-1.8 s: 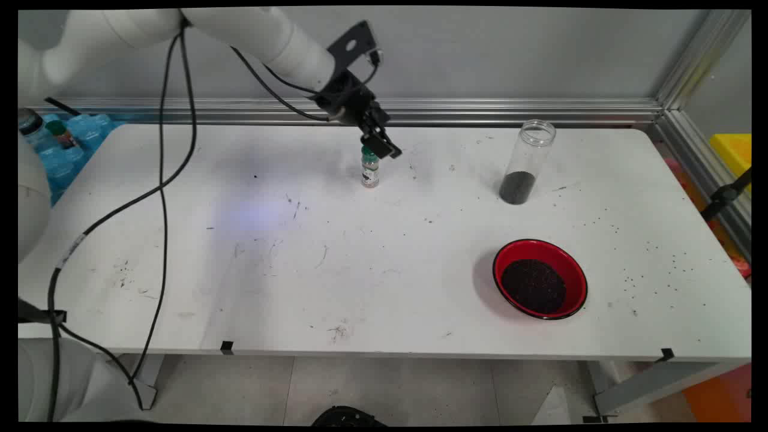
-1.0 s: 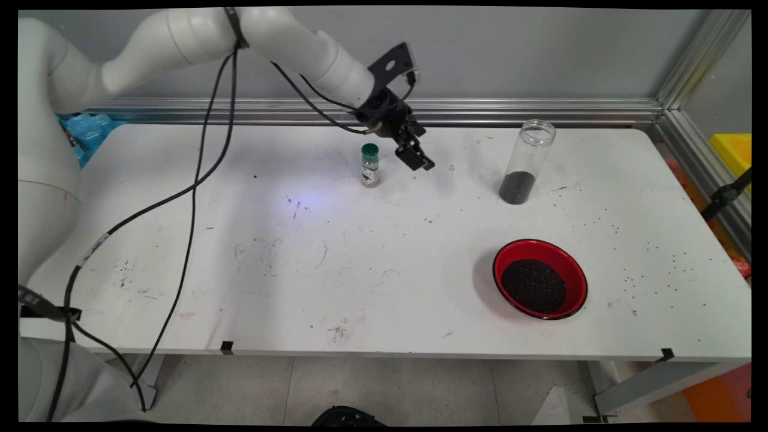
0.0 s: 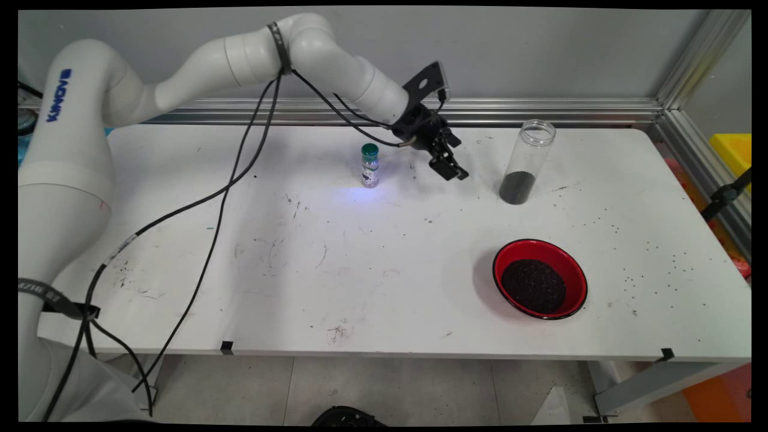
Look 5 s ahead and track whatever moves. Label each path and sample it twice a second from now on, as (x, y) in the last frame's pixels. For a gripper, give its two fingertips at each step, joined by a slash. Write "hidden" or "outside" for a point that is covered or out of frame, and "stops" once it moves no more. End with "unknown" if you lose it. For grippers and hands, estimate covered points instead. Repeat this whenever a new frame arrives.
black two-finger gripper: (466, 176)/(458, 143) (483, 181)/(476, 148) (498, 185)/(491, 154) (508, 189)/(502, 158) (513, 191)/(508, 162) (517, 192)/(512, 163) (520, 192)/(515, 164) (522, 192)/(519, 167) (528, 190)/(523, 170) (529, 189)/(524, 170) (534, 184)/(529, 165)

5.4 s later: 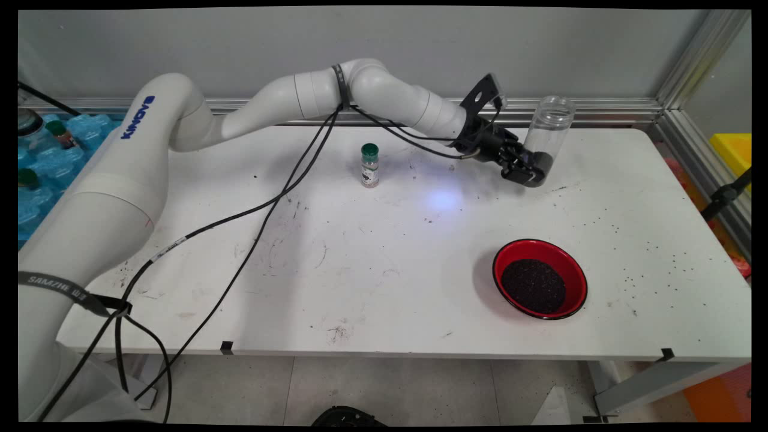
clear plastic jar: (545, 142) (558, 130) (568, 123) (575, 126) (579, 129) (579, 139) (572, 158) (564, 175) (557, 190) (553, 198) (550, 202)
black two-finger gripper: (541, 176)/(536, 156) (550, 166)/(546, 144) (556, 160)/(553, 135) (556, 163)/(557, 134) (557, 165)/(559, 134) (556, 169)/(563, 137) (550, 177)/(565, 145) (543, 184)/(567, 155) (537, 188)/(569, 164) (535, 189)/(571, 170) (534, 187)/(573, 174)

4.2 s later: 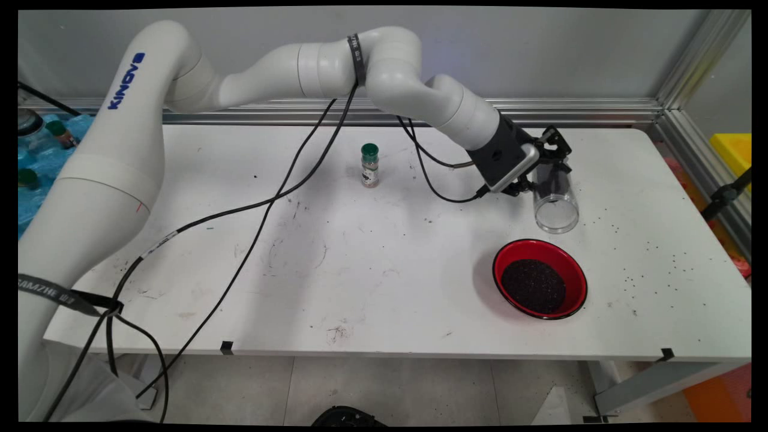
clear plastic jar: (554, 196) (551, 200) (548, 204) (549, 205) (554, 203) (559, 201) (565, 199) (569, 197) (572, 196) (575, 194) (578, 192)
black two-finger gripper: (535, 190)/(570, 168) (535, 188)/(572, 171) (534, 187)/(574, 175) (537, 184)/(578, 176) (543, 180)/(585, 174) (551, 176)/(593, 171) (558, 173)/(601, 168) (564, 170)/(608, 167) (568, 168)/(612, 166) (573, 165)/(616, 165) (577, 163)/(620, 164)

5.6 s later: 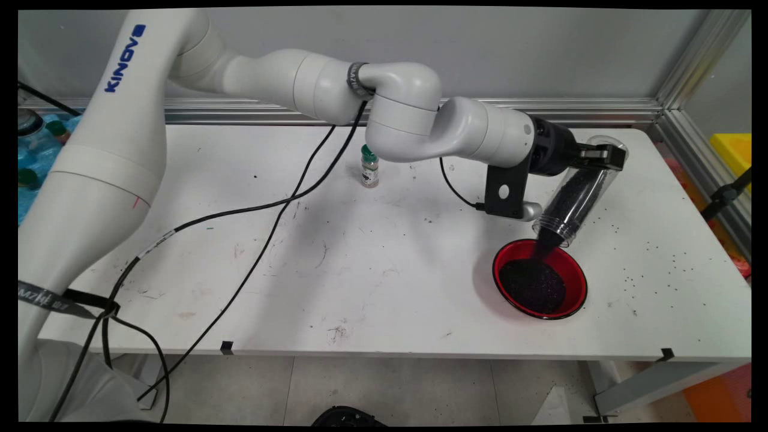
clear plastic jar: (581, 192) (583, 191) (586, 190) (588, 190) (588, 190) (589, 190) (590, 190) (591, 189) (593, 187) stops
black two-finger gripper: (580, 162)/(623, 163) (582, 160)/(625, 162) (585, 158)/(628, 161) (587, 157)/(630, 161) (588, 157)/(631, 162) (589, 157)/(632, 163) (590, 158)/(633, 164) (592, 157)/(635, 164) (595, 156)/(638, 164) (597, 155)/(640, 161) (599, 153)/(642, 159)

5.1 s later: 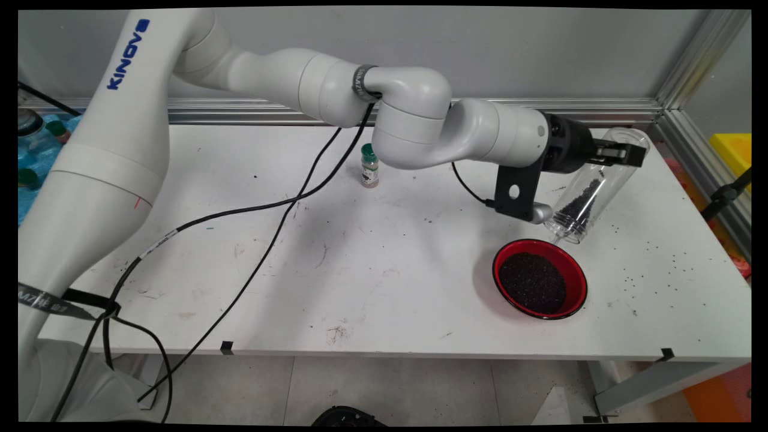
clear plastic jar: (598, 185) (599, 182) (600, 180) (600, 180) (599, 180) (598, 178) (594, 177) (588, 178) (583, 180) stops
black two-finger gripper: (599, 152)/(642, 158) (601, 150)/(645, 156) (602, 148)/(646, 152) (602, 146)/(645, 151) (599, 146)/(642, 148) (591, 147)/(635, 140) (580, 151)/(624, 139) (569, 157)/(612, 143) (559, 167)/(599, 147) (552, 181)/(587, 153) (551, 189)/(576, 157)

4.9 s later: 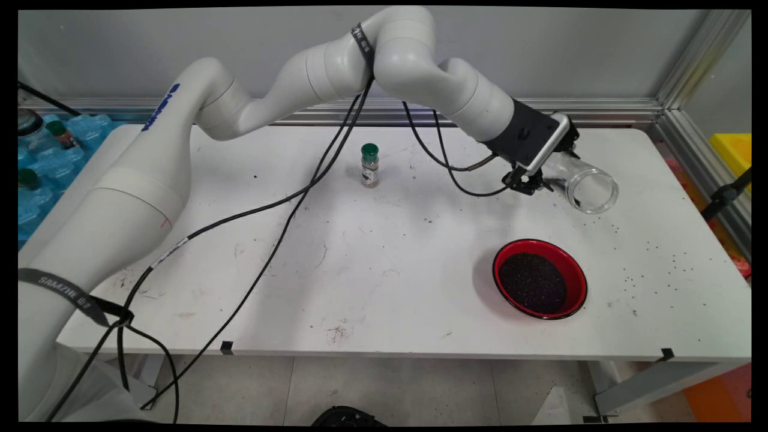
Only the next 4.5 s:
clear plastic jar: (577, 180) (576, 172) (575, 156) (571, 136) (563, 132) (554, 135) (546, 139) (541, 145) (535, 151) (530, 156)
black two-finger gripper: (551, 188)/(577, 157) (550, 188)/(568, 154) (549, 181)/(558, 148) (548, 172)/(547, 143) (545, 171)/(540, 144) (542, 173)/(535, 149) (538, 176)/(530, 153) (534, 180)/(525, 158) (529, 185)/(521, 164) (526, 188)/(517, 168)

